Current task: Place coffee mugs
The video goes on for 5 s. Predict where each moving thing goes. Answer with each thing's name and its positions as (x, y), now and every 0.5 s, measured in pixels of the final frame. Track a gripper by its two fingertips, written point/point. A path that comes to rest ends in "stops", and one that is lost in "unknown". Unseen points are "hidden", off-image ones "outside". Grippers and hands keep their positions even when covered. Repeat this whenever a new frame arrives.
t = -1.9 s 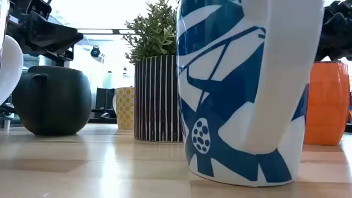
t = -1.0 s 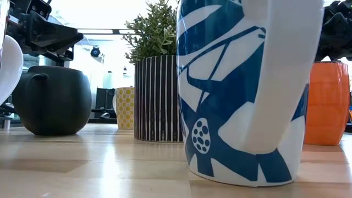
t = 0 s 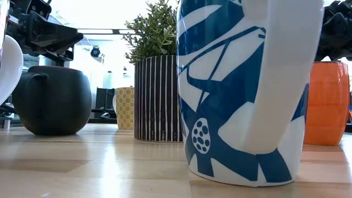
robot's left gripper: (81, 36)/(76, 33) (81, 36)/(76, 33) (90, 31)/(88, 27) (91, 31)/(89, 28) (92, 7)/(90, 5) (121, 17)/(121, 16) (122, 33)/(121, 32) (121, 37)/(119, 36) (121, 37)/(120, 35) (119, 40)/(118, 39) (119, 40)/(118, 39)
robot's right gripper: (296, 48)/(290, 54) (294, 49)/(288, 55) (274, 53)/(272, 57) (271, 56)/(270, 59) (269, 53)/(269, 56) (270, 46)/(270, 49) (265, 32)/(265, 35) (265, 48)/(264, 50) (275, 69)/(273, 73) (285, 81)/(282, 84) (291, 81)/(287, 84)

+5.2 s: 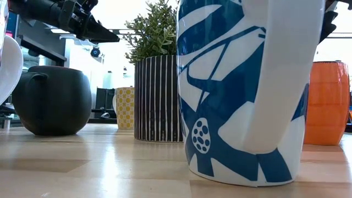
robot's left gripper: (119, 40)/(118, 39) (119, 40)/(118, 39) (119, 40)/(118, 39) (119, 42)/(117, 41) (114, 50)/(112, 49) stops
robot's right gripper: (285, 81)/(281, 84) (290, 106)/(287, 106) (288, 122)/(286, 121) (285, 108)/(285, 108) (248, 76)/(248, 76) (242, 87)/(242, 87) (253, 95)/(253, 95) (254, 103)/(254, 103) (255, 104)/(257, 104) (254, 100)/(257, 99) (253, 84)/(257, 84)

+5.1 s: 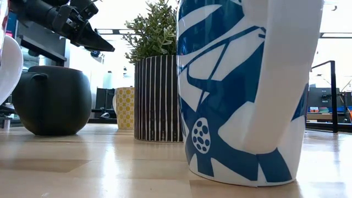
robot's right gripper: (251, 82)/(254, 82) (229, 84)/(232, 84) (229, 93)/(231, 92) (235, 94)/(237, 94) (241, 95)/(243, 94) (248, 95)/(251, 94) (253, 95)/(256, 93) (258, 95)/(261, 93) (262, 95)/(264, 93) (258, 91)/(260, 90) (284, 49)/(286, 51)

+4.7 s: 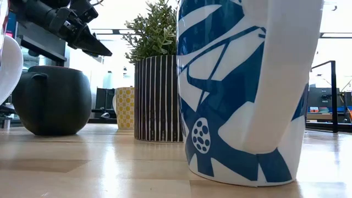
robot's right gripper: (271, 75)/(273, 74) (307, 43)/(308, 45) outside outside outside outside outside outside outside outside outside

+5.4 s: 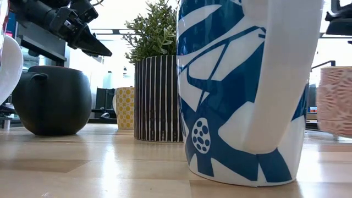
pink patterned mug: (342, 102) (305, 80) hidden hidden hidden hidden hidden hidden hidden hidden hidden
robot's right gripper: outside (288, 68)/(288, 68) (257, 73)/(257, 73) (244, 80)/(244, 80) (247, 91)/(247, 91) (247, 94)/(248, 94) (247, 94)/(250, 93) (243, 85)/(246, 84) (224, 81)/(227, 81) (220, 87)/(222, 87) (226, 88)/(229, 88)

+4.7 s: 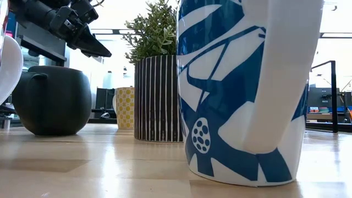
robot's left gripper: (111, 56)/(109, 54) (109, 58)/(107, 57) (107, 60)/(106, 59) (107, 60)/(106, 59) (107, 60)/(106, 59) (107, 60)/(106, 59) (106, 62)/(105, 60) (107, 61)/(105, 60) (114, 76)/(113, 75) (125, 82)/(122, 81) (128, 91)/(124, 91)
robot's right gripper: (223, 88)/(226, 88) (225, 89)/(228, 88) (232, 90)/(235, 90) (233, 90)/(236, 89) (218, 87)/(221, 87) (231, 73)/(233, 73) (262, 56)/(264, 55) (289, 63)/(291, 63) (294, 95)/(295, 94) (297, 85)/(298, 85) (305, 76)/(305, 78)

